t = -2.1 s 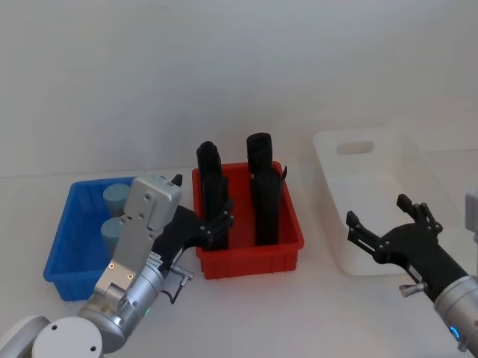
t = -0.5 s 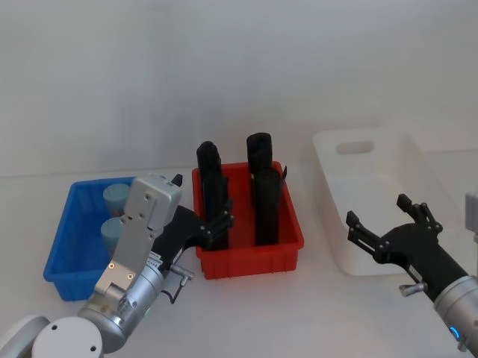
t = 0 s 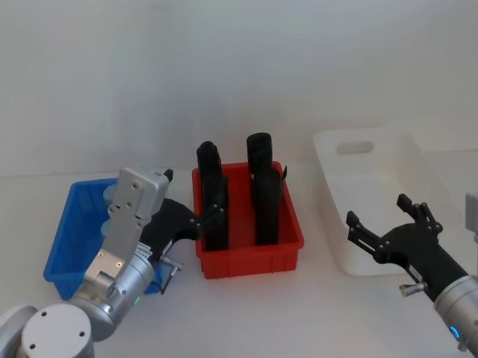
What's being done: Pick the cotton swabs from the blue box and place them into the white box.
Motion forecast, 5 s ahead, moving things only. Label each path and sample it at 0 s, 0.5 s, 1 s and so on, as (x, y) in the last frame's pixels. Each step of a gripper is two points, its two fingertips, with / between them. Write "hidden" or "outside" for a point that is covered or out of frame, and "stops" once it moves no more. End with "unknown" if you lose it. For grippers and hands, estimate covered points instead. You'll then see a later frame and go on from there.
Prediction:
cotton swab jar with light blue lid: (119, 242) (119, 242) (119, 242) (119, 242) (119, 242) (119, 242) (119, 242) (120, 240) (124, 224) (132, 202) (157, 187)
robot's left gripper: (169, 177)/(217, 198) (139, 176)/(185, 193) (111, 187)/(156, 199) (98, 200)/(142, 211) (94, 212)/(136, 221) (94, 221)/(135, 229) (96, 225)/(134, 231) (104, 225)/(131, 230) (106, 209)/(133, 217) (117, 179)/(145, 190) (142, 162)/(169, 177)

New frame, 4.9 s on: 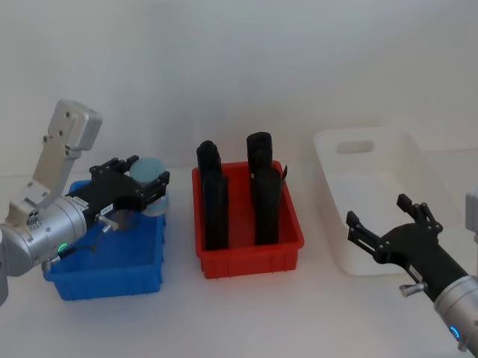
cotton swab jar with light blue lid: (150, 187) (187, 184) (207, 189) (227, 193) (233, 195) (235, 195) (235, 195) (234, 195) (231, 195) (228, 194) (249, 188)
robot's left gripper: (136, 164)/(163, 178) (174, 158)/(199, 176) (209, 163)/(232, 182) (220, 165)/(242, 185) (223, 166)/(245, 186) (225, 166)/(246, 187) (225, 166)/(246, 186) (225, 166)/(246, 186) (225, 166)/(246, 186) (224, 165)/(247, 187) (219, 161)/(251, 192)
robot's right gripper: (350, 216)/(398, 199) (350, 216)/(398, 199) (350, 216)/(398, 199) (341, 218)/(389, 198) (304, 228)/(347, 198) (261, 237)/(298, 198) (243, 233)/(277, 193) (228, 228)/(260, 189) (214, 225)/(243, 190) (211, 218)/(232, 193) (213, 215)/(234, 190)

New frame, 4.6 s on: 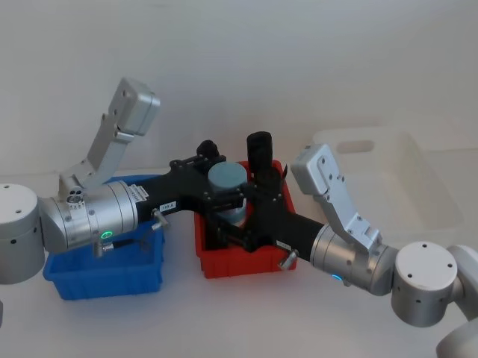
cotton swab jar with light blue lid: (228, 194) (254, 186) (281, 179) (321, 168) (371, 159) (388, 177) (379, 222) (405, 242) (408, 239) stops
robot's right gripper: (211, 218)/(232, 192) (214, 215)/(235, 190) (243, 205)/(266, 182) (299, 187)/(326, 169) (353, 173)/(382, 162) (369, 175)/(397, 167) (358, 184)/(391, 176) (354, 184)/(394, 172) (360, 169)/(403, 158) (366, 161)/(410, 149) (364, 172)/(408, 159)

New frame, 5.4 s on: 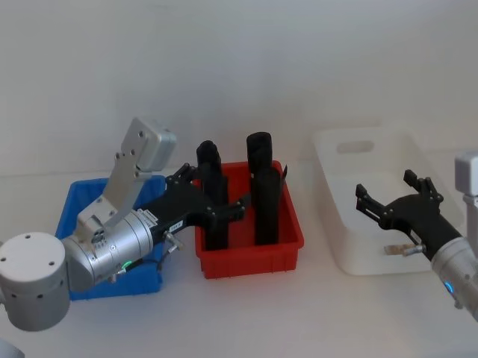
robot's left gripper: (207, 169)/(245, 199) (197, 174)/(239, 201) (185, 179)/(232, 203) (179, 181)/(228, 204) stops
robot's right gripper: (359, 190)/(405, 175) (352, 209)/(400, 193) (350, 216)/(398, 199) (350, 216)/(398, 199) (350, 216)/(398, 199) (348, 217)/(396, 199) (333, 215)/(377, 194) (302, 206)/(340, 182) (270, 204)/(303, 177) (247, 202)/(277, 175) (239, 195)/(260, 175)

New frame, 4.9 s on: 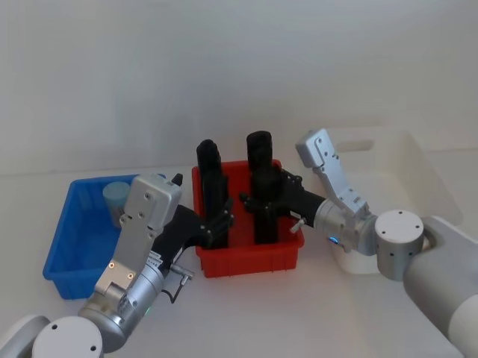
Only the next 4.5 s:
black roll of garbage bags: (265, 205) (262, 200) (267, 165) (309, 152) (351, 139) (369, 191) (368, 206) (372, 210) (369, 210) (366, 210)
robot's right gripper: (240, 196)/(263, 174) (239, 183)/(254, 170) (246, 141)/(260, 130) (279, 106)/(296, 95) (332, 106)/(352, 97) (359, 127)/(385, 117) (355, 137)/(400, 121) stops

